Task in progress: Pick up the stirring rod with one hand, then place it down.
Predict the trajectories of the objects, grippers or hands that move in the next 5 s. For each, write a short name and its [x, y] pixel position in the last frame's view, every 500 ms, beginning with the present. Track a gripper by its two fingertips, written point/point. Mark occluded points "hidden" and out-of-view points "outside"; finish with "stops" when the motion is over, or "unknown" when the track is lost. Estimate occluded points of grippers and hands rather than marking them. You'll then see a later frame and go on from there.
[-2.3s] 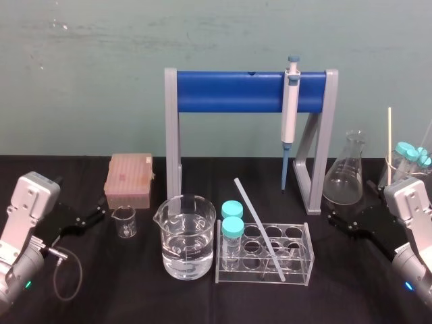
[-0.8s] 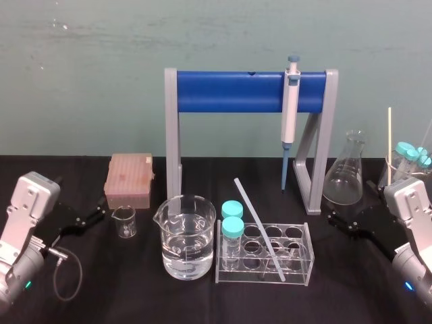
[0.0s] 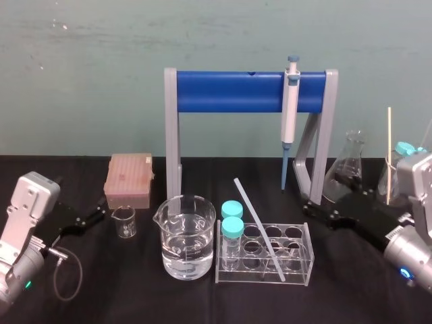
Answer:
translucent white stirring rod: [260, 229] [260, 229] [260, 229] [260, 229] [260, 229] [260, 229] [263, 222] [281, 184] [299, 145] [316, 114] [318, 118]
robot's right gripper: [299, 193]/[332, 173] [251, 197]/[278, 175] [224, 198]/[249, 176] [216, 201]/[241, 179] [217, 199]/[239, 179] [223, 193]/[234, 183] [230, 190]/[232, 188] [238, 166]/[240, 164] [272, 115]/[275, 114] [310, 67]/[314, 65] [311, 71]/[314, 69]

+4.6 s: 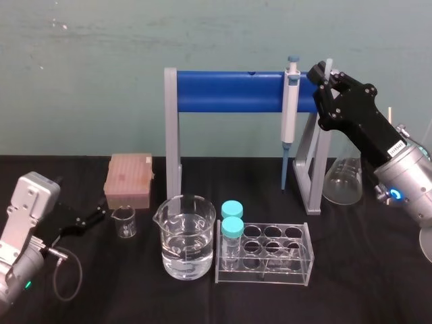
translucent white stirring rod: [319, 113] [318, 119] [315, 123] [314, 124] [312, 126] [311, 128] [307, 136] [302, 145] [297, 154] [286, 187] [274, 194]
robot's right gripper: [312, 67]/[315, 65] [310, 72]/[314, 70] [307, 76]/[310, 74] [304, 78]/[307, 76] [304, 79]/[307, 77] [303, 80]/[306, 78] [303, 83]/[306, 81] [300, 86]/[303, 84] [287, 104]/[289, 102] [272, 145]/[274, 142] [258, 150]/[260, 148]

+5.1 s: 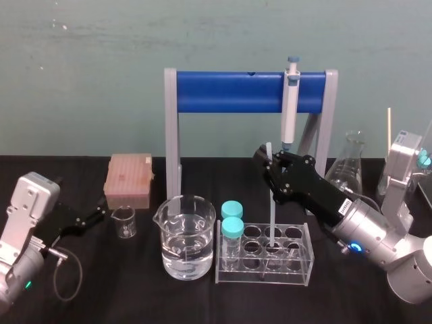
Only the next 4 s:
translucent white stirring rod: [271, 194] [265, 208] [265, 217] [264, 221] [263, 223] [259, 230] stops
robot's right gripper: [255, 151]/[257, 149] [248, 166]/[250, 164] [246, 176]/[249, 174] [245, 179]/[248, 177] [242, 179]/[249, 174] [234, 184]/[253, 168] [241, 195]/[266, 173] [312, 184]/[348, 171] [329, 195]/[366, 185]

